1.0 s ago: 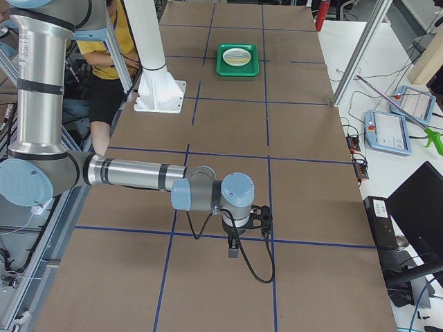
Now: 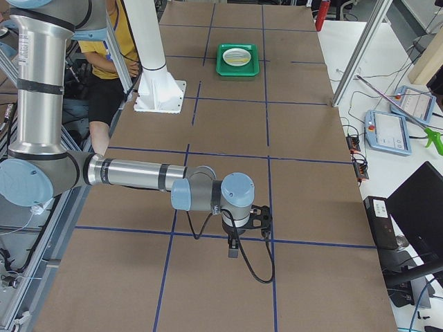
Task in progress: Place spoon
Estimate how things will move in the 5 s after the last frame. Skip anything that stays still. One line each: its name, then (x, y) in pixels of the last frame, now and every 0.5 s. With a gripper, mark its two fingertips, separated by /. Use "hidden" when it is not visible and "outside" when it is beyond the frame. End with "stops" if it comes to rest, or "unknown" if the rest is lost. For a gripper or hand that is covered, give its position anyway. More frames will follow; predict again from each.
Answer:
right gripper: outside (247, 17)/(247, 15) (244, 41)/(244, 39) (242, 55)/(242, 53) (240, 58)/(240, 55) (239, 60)/(239, 58) (238, 62)/(238, 60) (238, 61)/(238, 59) (239, 60)/(239, 59) stops

